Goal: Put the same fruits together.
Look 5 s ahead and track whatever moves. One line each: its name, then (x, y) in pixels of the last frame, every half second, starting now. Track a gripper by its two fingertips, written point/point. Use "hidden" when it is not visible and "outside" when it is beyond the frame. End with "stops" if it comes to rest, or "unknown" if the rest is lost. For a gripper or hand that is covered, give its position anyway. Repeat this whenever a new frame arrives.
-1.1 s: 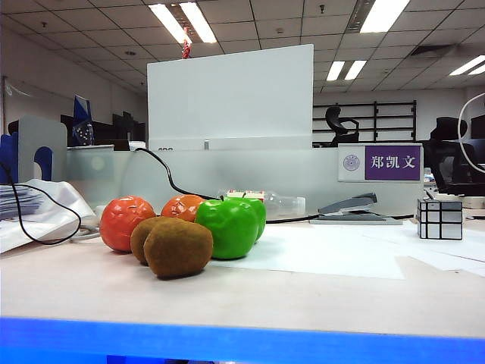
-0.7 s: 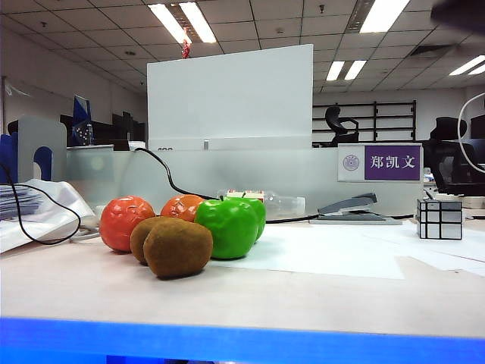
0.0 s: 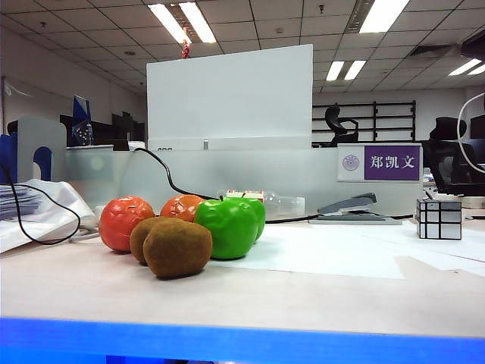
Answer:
robot's right gripper: (469, 44)/(472, 46) (468, 51)/(471, 53) (468, 51)/(471, 53) outside outside stops

